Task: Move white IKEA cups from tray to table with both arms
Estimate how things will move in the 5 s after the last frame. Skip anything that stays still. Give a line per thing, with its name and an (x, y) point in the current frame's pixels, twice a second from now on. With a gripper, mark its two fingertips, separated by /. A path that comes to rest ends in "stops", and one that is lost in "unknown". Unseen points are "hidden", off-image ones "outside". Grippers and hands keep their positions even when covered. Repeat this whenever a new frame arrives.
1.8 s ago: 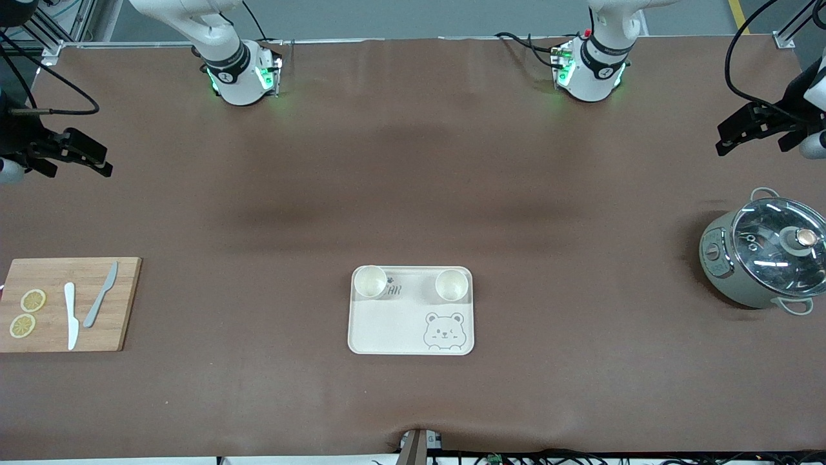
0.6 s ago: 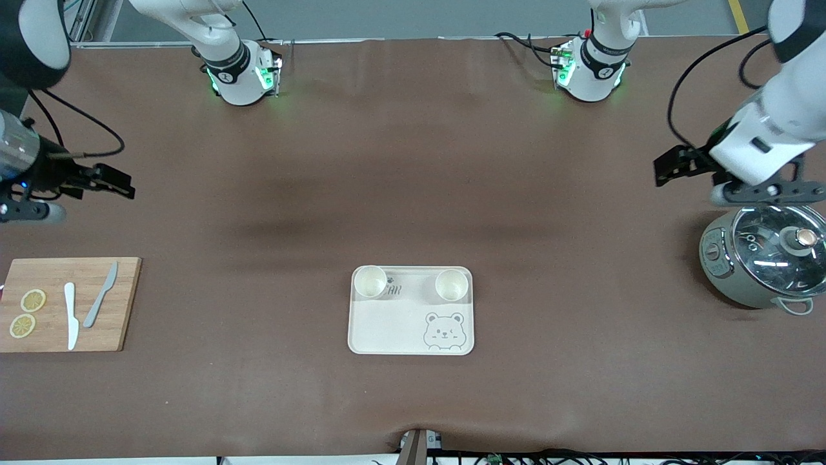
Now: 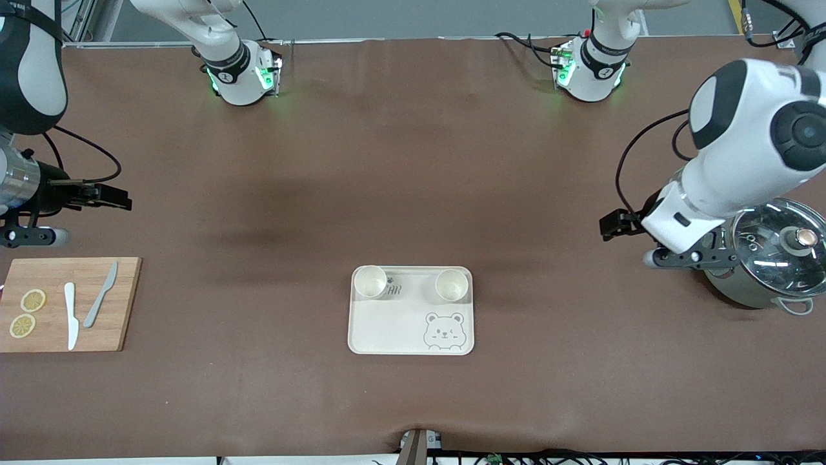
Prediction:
white cup: (372, 283) (372, 283) (372, 283) (372, 283) (372, 283) (372, 283) (372, 283) (372, 282) (355, 278) (295, 266) (215, 252)
white cup: (450, 285) (450, 285) (450, 285) (450, 285) (450, 285) (455, 291) (498, 299) (551, 303) (597, 300) (604, 296) (608, 293)
robot's left gripper: (606, 236)/(652, 237) (533, 259)/(575, 257) (483, 277)/(521, 274) (455, 276)/(488, 273) (460, 283)/(469, 282) (465, 290)/(466, 290) (499, 300)/(500, 300) (565, 301)/(566, 301) (615, 298)/(616, 297) (614, 292)/(615, 291) (615, 296)/(629, 288)
robot's right gripper: (83, 205)/(129, 205) (114, 203)/(156, 207) (161, 209)/(196, 222) (216, 234)/(249, 247) (261, 245)/(291, 264) (318, 257)/(343, 281) (352, 255)/(373, 278) (359, 263)/(367, 271) (355, 262)/(356, 263) (283, 258)/(284, 258) (197, 247)/(197, 247)

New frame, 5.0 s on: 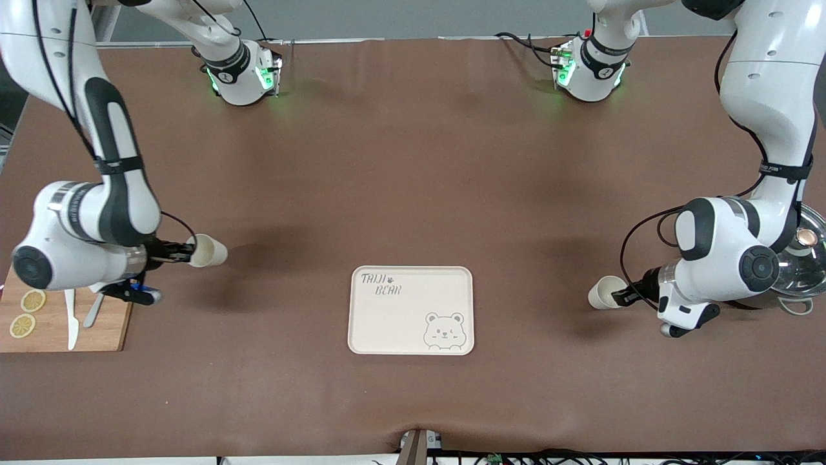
white cup: (208, 251) (198, 250) (189, 249) stops
robot's left gripper: (615, 297)/(631, 288) (644, 295)/(678, 281) (687, 264)/(729, 253) (739, 225)/(787, 215) (756, 205)/(809, 198) (765, 185)/(821, 178) (736, 180)/(792, 176) (726, 169)/(783, 166) (726, 163)/(785, 162) (723, 163)/(782, 163) (724, 153)/(785, 153)
robot's right gripper: (190, 247)/(191, 247) (169, 249)/(169, 249) (165, 247)/(177, 247) (156, 239)/(187, 238) (98, 243)/(136, 240) (38, 239)/(86, 234) (20, 180)/(73, 172) (35, 159)/(87, 156) (31, 154)/(82, 152) stops

